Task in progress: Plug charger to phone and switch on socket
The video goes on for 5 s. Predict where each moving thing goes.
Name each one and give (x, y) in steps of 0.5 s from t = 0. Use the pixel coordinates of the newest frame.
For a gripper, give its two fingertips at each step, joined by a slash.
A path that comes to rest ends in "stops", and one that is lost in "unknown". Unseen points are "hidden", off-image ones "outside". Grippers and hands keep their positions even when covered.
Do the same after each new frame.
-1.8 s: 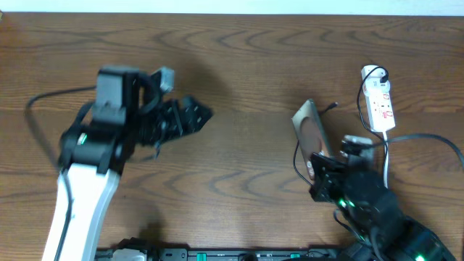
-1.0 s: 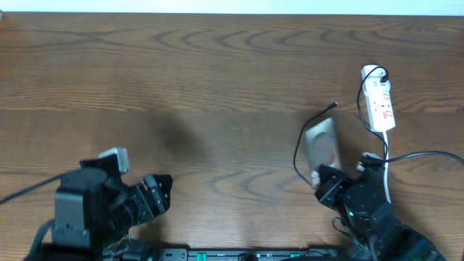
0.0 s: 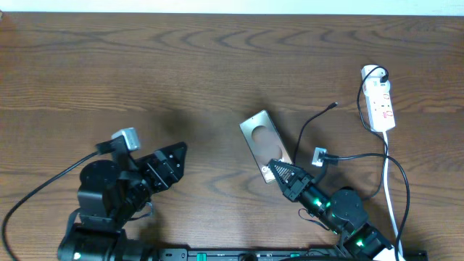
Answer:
Galaxy smartphone: (266, 146) (259, 135) (252, 134) (251, 133) (252, 132) (255, 129) (245, 132) (243, 132) stops
robot's left gripper: (165, 152)/(187, 144) (199, 145)/(212, 141) (211, 139)/(221, 135) (234, 142)/(245, 140) (240, 133)/(248, 127) (246, 130)/(253, 121) (247, 130)/(253, 122) (247, 128)/(252, 122) (247, 125)/(249, 122) stops
robot's right gripper: (272, 161)/(272, 161) (267, 150)/(267, 150) (260, 151)/(260, 151) (260, 150)/(260, 150) (261, 149)/(261, 149) (262, 146)/(262, 146) (253, 149)/(253, 149) (252, 149)/(252, 149) (252, 147)/(252, 147) stops

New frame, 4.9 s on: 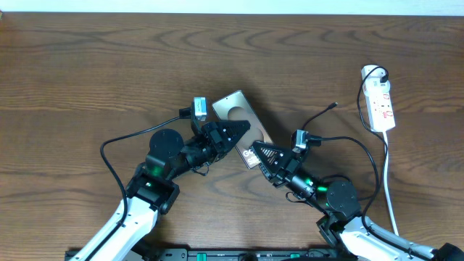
Galaxy smartphone: (244, 129) (237, 133) (231, 136) (225, 140) (225, 141) (225, 142) (226, 144) (228, 145) (228, 145) (228, 144) (225, 137)
robot's left gripper: (248, 124)/(248, 123) (243, 122)/(243, 121) (227, 123)/(228, 123) (226, 134)/(227, 133) (226, 137)/(227, 136) (226, 137)/(227, 136) (229, 139)/(229, 138) (229, 140)/(230, 139) (230, 140)/(231, 140) (230, 139)/(231, 138) (231, 132)/(231, 132)
robot's right gripper: (254, 145)/(251, 148) (249, 151)/(246, 158) (243, 162)/(251, 167) (249, 167)/(270, 165) (256, 149)/(284, 147) (282, 126)/(317, 132) (283, 122)/(318, 127) (304, 108)/(339, 118) (299, 105)/(328, 115) (315, 109)/(333, 123) (319, 107)/(329, 116)

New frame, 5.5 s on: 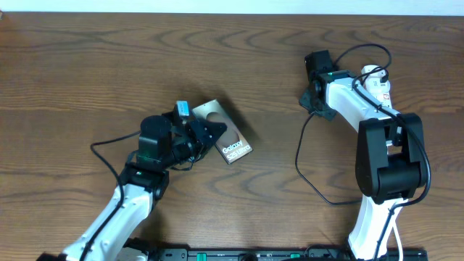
Galaxy smartphone: (223, 131) (227, 122) (218, 113) stops
black charger cable: (346, 145) (343, 148) (335, 158) (331, 159) (326, 160) stops
robot's left gripper: (224, 126)/(225, 126) (229, 117)/(230, 117) (219, 108)/(220, 108) stops
robot's right gripper: (318, 107)/(318, 107) (296, 112)/(296, 112) (276, 152)/(276, 152) (252, 165)/(252, 165) (249, 161)/(249, 161) stops

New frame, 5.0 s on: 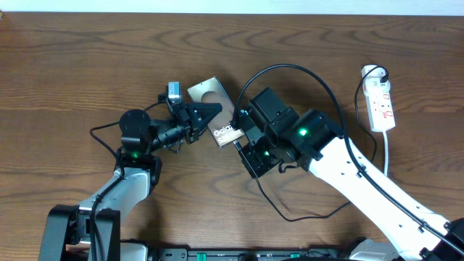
Galaxy smartphone: (216, 112) (213, 109) (210, 105) (213, 108) (215, 110) (213, 109) (211, 107) (209, 105) (211, 107) (224, 124) (237, 135)
black charger cable: (323, 160) (321, 159) (319, 157) (320, 159) (320, 161) (320, 161) (320, 159) (319, 158) (319, 159) (323, 168) (324, 173)
robot's left gripper: (220, 107)/(220, 106) (218, 105)/(218, 104) (214, 101)/(214, 100) (222, 108)/(222, 108) (220, 104)/(220, 104) (219, 103)/(219, 103) (219, 103)/(219, 102) (215, 100)/(215, 99) (218, 102)/(219, 101) (232, 121)/(232, 120) (239, 132)/(240, 132)
robot's right gripper: (246, 160)/(246, 160) (240, 152)/(240, 152) (235, 146)/(235, 146) (235, 166)/(253, 153) (233, 169)/(247, 160) (236, 159)/(247, 153) (239, 153)/(239, 153) (235, 147)/(235, 147) (231, 150)/(239, 146) (239, 170)/(268, 155) (294, 167)/(337, 152)

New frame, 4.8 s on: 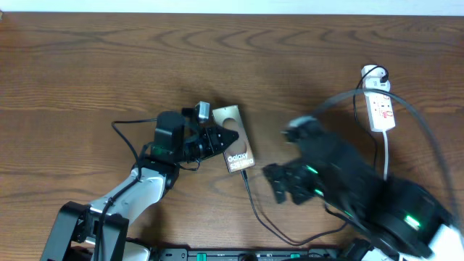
Galaxy smartphone: (233, 138) (241, 129) (241, 136) (241, 141) stops
robot's left gripper: (237, 135)/(237, 135) (245, 127)/(246, 127) (245, 134)/(246, 134) (244, 139)/(245, 139) (244, 139)/(245, 139) (242, 138)/(243, 138) (238, 137)/(241, 137) (237, 139)/(243, 138) (237, 139)/(245, 138) (235, 140)/(244, 139) (232, 138)/(240, 136)
robot's right gripper: (269, 168)/(309, 151) (317, 176)/(361, 164) (335, 163)/(382, 164) (339, 160)/(387, 162) (340, 159)/(388, 162) (341, 160)/(389, 163) (337, 159)/(385, 161) (322, 152)/(370, 154) stops

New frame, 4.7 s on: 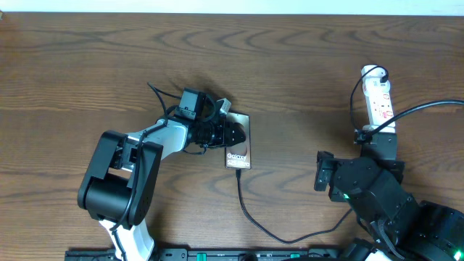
robot's left gripper: (235, 140)/(244, 139) (230, 137)/(239, 135) (228, 136)/(237, 135) (226, 135)/(235, 134) (223, 135)/(233, 133) (214, 132)/(226, 130) (161, 119)/(182, 116) (118, 154)/(157, 149) (116, 171)/(157, 166) stops
robot's right gripper: (321, 153)/(369, 157) (321, 154)/(369, 157) (322, 155)/(370, 158) (322, 155)/(370, 158) (322, 155)/(370, 158) (322, 155)/(370, 158) (318, 150)/(366, 154) (332, 136)/(354, 139) (386, 122)/(386, 122) (428, 116)/(428, 116) (412, 118)/(412, 118)

